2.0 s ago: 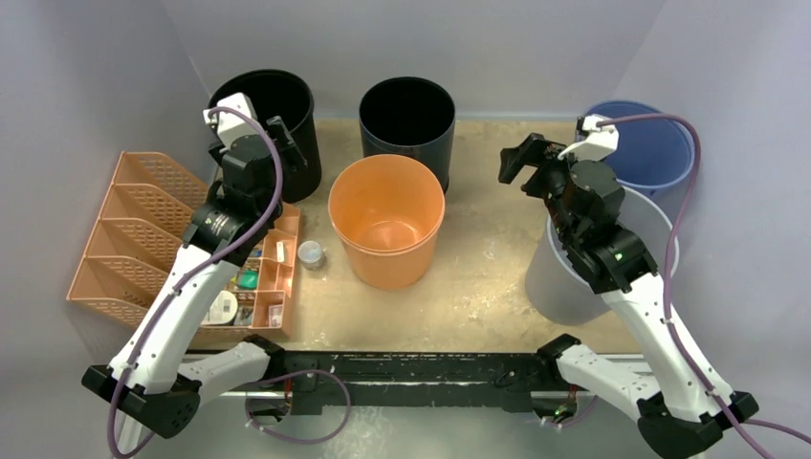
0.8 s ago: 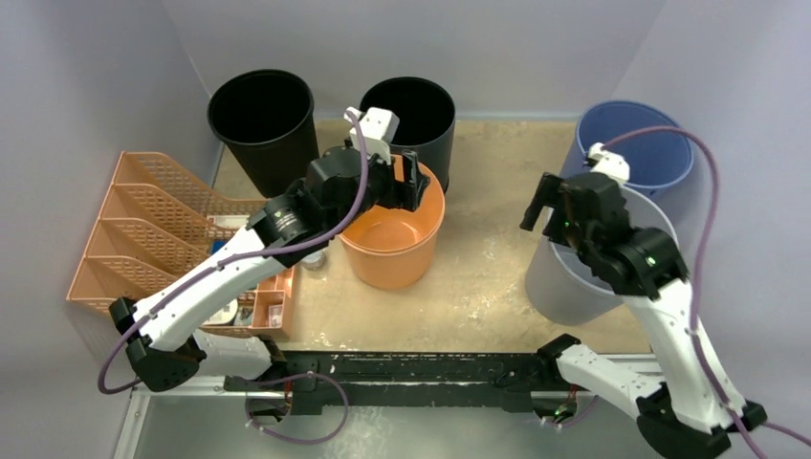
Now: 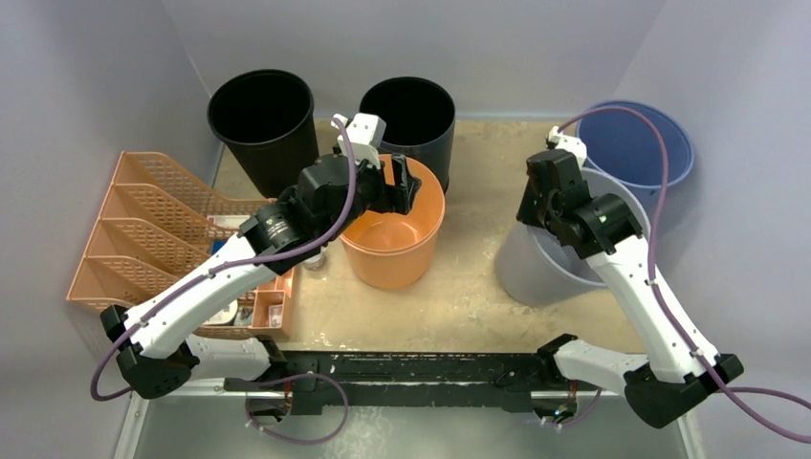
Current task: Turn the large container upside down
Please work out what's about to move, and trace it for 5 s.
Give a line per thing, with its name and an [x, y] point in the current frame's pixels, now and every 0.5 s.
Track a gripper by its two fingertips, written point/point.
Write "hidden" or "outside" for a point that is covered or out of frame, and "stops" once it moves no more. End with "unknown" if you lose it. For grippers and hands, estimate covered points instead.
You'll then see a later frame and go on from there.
light grey bin: [569, 237] [507, 211] [509, 226] [509, 241] [509, 240] [507, 240] [504, 240] [501, 241] [500, 241] [499, 241] [499, 231]
orange capybara bucket: [387, 219] [384, 219] [386, 225] [388, 231] [379, 232] [366, 234] [361, 236] stops
robot's left gripper: [384, 172]/[419, 180] [387, 174]/[421, 181] [445, 208]/[475, 223] [474, 189]/[505, 203] [463, 191]/[495, 202] [426, 186]/[458, 193] [454, 180]/[484, 185] [451, 186]/[480, 189] [448, 192]/[474, 196] [450, 197]/[475, 199] [452, 173]/[478, 175]
robot's right gripper: [525, 206]/[526, 206] [506, 172]/[507, 173] [524, 213]/[527, 216] [524, 247]/[533, 256] [523, 254]/[541, 271] [522, 248]/[547, 270] [543, 238]/[566, 262] [548, 247]/[557, 257] [546, 255]/[550, 259] [540, 256]/[543, 259] [531, 257]/[534, 260]

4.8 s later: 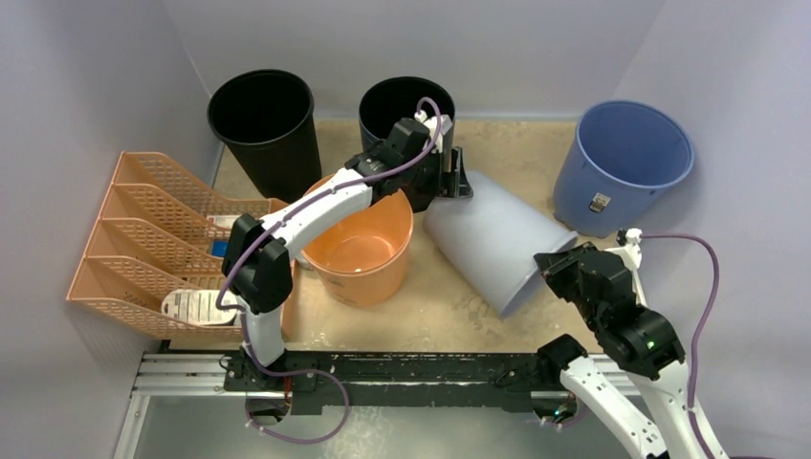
light grey bin: [498, 238] [502, 219] [505, 199] [518, 203] [534, 212] [527, 201] [509, 171] [506, 163] [507, 157] [516, 141] [522, 131]
robot's left gripper: [448, 193]/[474, 195] [463, 154]/[488, 157] [483, 152]/[504, 155] [493, 160]/[513, 162] [493, 165]/[514, 168] [453, 177]/[477, 185] [441, 184]/[465, 193] [431, 197]/[456, 208] [415, 200]/[442, 210] stops
robot's right gripper: [535, 256]/[538, 260] [519, 268]/[522, 272] [501, 272]/[503, 275] [486, 267]/[492, 281] [487, 269]/[499, 292] [500, 256]/[522, 280] [470, 195]/[499, 211] [459, 207]/[488, 217] [443, 200]/[472, 209] [479, 160]/[509, 175] [512, 129]/[550, 138]

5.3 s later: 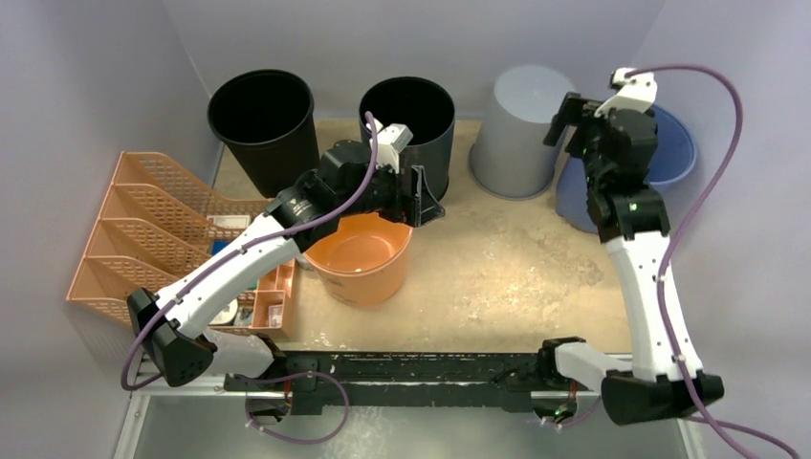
blue bucket: [626, 164] [626, 165] [628, 184] [579, 200] [533, 211] [488, 221] [491, 221] [496, 227] stops
robot's left gripper: [417, 201]/[443, 211] [414, 200]/[441, 209] [408, 196]/[437, 204] [433, 194]/[460, 194] [435, 189]/[463, 189] [429, 193]/[459, 195] [434, 189]/[463, 192] [439, 184]/[468, 187] [439, 184]/[469, 189] [456, 166]/[491, 170] [437, 176]/[470, 178]
robot's right gripper: [556, 117]/[603, 126] [573, 149]/[601, 155] [590, 155]/[591, 155] [544, 172]/[545, 172] [522, 207]/[523, 207] [527, 225]/[541, 236] [544, 222]/[559, 232] [551, 231]/[563, 240] stops

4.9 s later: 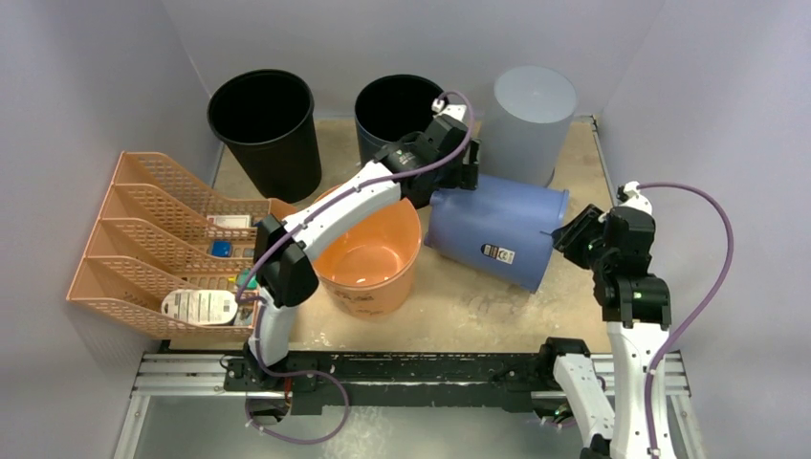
robot's left gripper: [442, 176]/[475, 180] [439, 185]/[471, 188] [445, 187]/[476, 191] [440, 187]/[472, 190] [435, 197]/[466, 199] [448, 203]/[476, 203] [473, 190]/[496, 183] [461, 159]/[490, 157] [441, 188]/[471, 188] [460, 188]/[485, 181] [466, 143]/[490, 133]
robot's right gripper: [556, 231]/[567, 238] [560, 212]/[572, 219] [563, 222]/[564, 223] [569, 226]/[570, 226] [573, 227]/[574, 227] [575, 228]/[575, 228] [572, 227]/[572, 227] [567, 227]/[567, 227] [567, 229]/[568, 229] [570, 228]/[571, 228] [564, 212]/[564, 212]

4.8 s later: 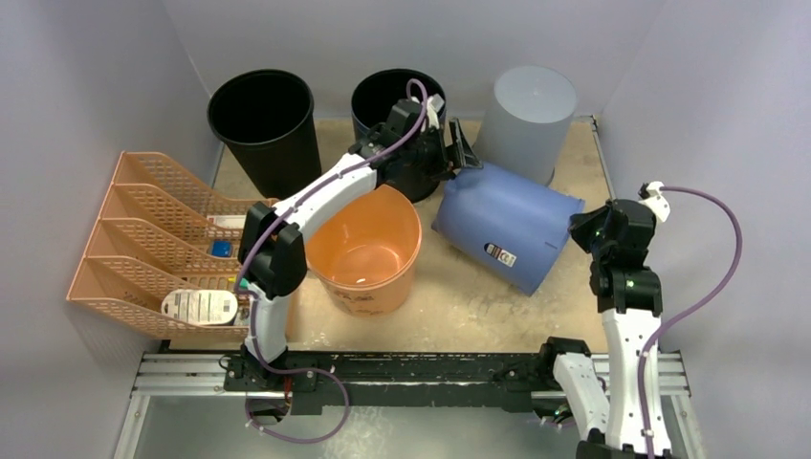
blue bucket: [506, 224] [483, 201] [487, 208] [508, 216] [509, 212] [555, 212] [565, 212] [580, 218] [592, 223] stops
orange capybara bucket: [362, 247] [362, 247] [362, 247] [362, 247] [362, 247] [362, 247] [362, 247] [362, 247] [362, 247] [366, 244] [397, 236]
robot's left gripper: [461, 177]/[485, 167] [509, 139]/[528, 131] [518, 158]/[536, 150] [514, 159]/[533, 152] [455, 188]/[482, 188] [523, 209]/[550, 213] [456, 167]/[489, 181] [383, 195]/[418, 208] [393, 223]/[426, 237] [406, 247]/[422, 254] [438, 239]/[440, 239]
robot's right gripper: [571, 217]/[571, 217] [540, 209]/[540, 209] [529, 248]/[529, 248] [538, 269]/[541, 275] [560, 227]/[575, 247] [612, 181]/[647, 212] [569, 165]/[608, 179] [493, 161]/[528, 167] [519, 169]/[558, 180] [517, 160]/[557, 172] [513, 148]/[551, 157]

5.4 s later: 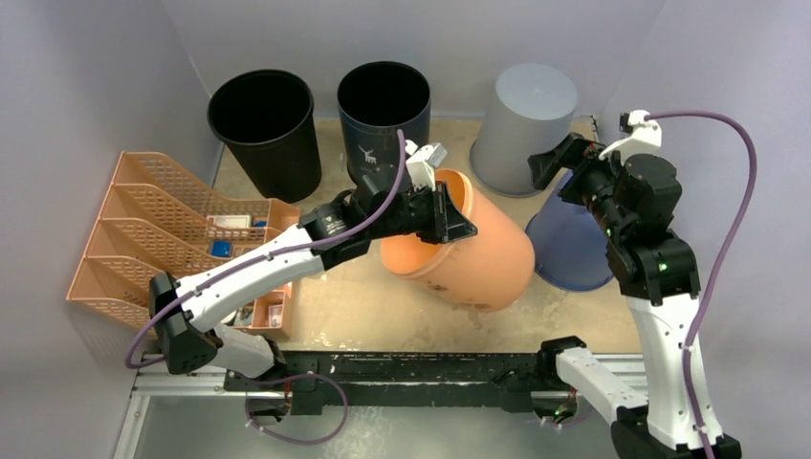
orange capybara bucket: [457, 242] [455, 246] [447, 244] [442, 238] [441, 229] [442, 219] [451, 206] [464, 194] [471, 186] stops
robot's left gripper: [474, 229]/[475, 229] [437, 215]/[440, 215] [406, 225]/[421, 226] [386, 219]/[409, 223] [364, 217]/[388, 221] [360, 210]/[389, 217] [372, 178]/[401, 192] [384, 177]/[407, 189] [404, 171]/[424, 179] [419, 165]/[428, 169] [412, 184]/[417, 186]
robot's right gripper: [534, 156]/[575, 166] [525, 174]/[564, 185] [507, 186]/[544, 193] [498, 212]/[533, 218] [482, 230]/[511, 240] [477, 228]/[502, 240] [478, 225]/[504, 239] [479, 226]/[506, 240] [483, 228]/[510, 243] [490, 219]/[518, 236] [492, 204]/[518, 224]

